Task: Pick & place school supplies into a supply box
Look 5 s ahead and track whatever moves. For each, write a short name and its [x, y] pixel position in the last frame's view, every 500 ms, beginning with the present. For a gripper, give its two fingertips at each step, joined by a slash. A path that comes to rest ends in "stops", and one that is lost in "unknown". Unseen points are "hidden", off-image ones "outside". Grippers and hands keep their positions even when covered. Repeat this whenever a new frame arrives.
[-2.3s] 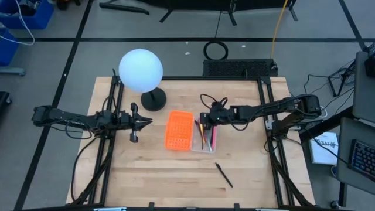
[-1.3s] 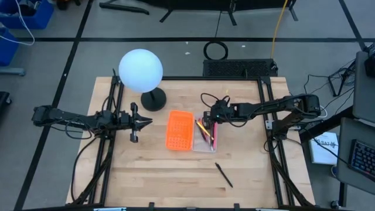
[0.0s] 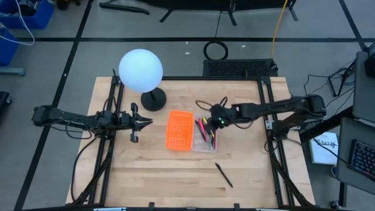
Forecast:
black pen: [224, 175] [224, 175] [224, 175] hidden hidden hidden [224, 175] [225, 174] hidden hidden [204, 130]
robot's right gripper: [205, 124]/[208, 123] [217, 142]/[218, 142] [224, 160]/[224, 160] [226, 172]/[226, 172] [223, 175]/[223, 175] [221, 182]/[226, 176] [228, 179]/[232, 175] [231, 174]/[232, 173] [228, 172]/[228, 172] [217, 150]/[218, 149] [203, 129]/[204, 129]

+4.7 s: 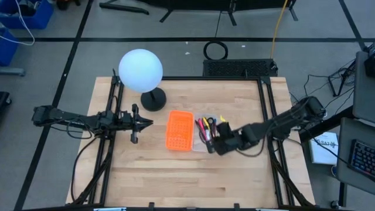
robot's left gripper: [153, 121]/[153, 123] [153, 121]/[153, 123] [153, 121]/[153, 123] [153, 121]/[153, 123] [152, 123]/[152, 125] [150, 127]/[150, 129] [153, 124]/[153, 126] [154, 126]/[154, 128] [145, 130]/[145, 130] [144, 129]/[144, 129] [141, 132]/[141, 132]
robot's right gripper: [212, 141]/[213, 141] [202, 130]/[203, 130] [198, 135]/[199, 135] [195, 131]/[198, 130] [205, 129]/[206, 127] [216, 128]/[216, 128] [219, 131]/[219, 131] [222, 128]/[222, 128] [231, 129]/[231, 129] [233, 119]/[233, 119] [238, 123]/[238, 123]

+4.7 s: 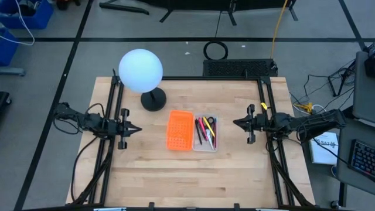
robot's right gripper: [234, 120]/[234, 120] [241, 125]/[241, 125] [242, 124]/[242, 124] [240, 128]/[240, 128] [237, 128]/[237, 128] stops

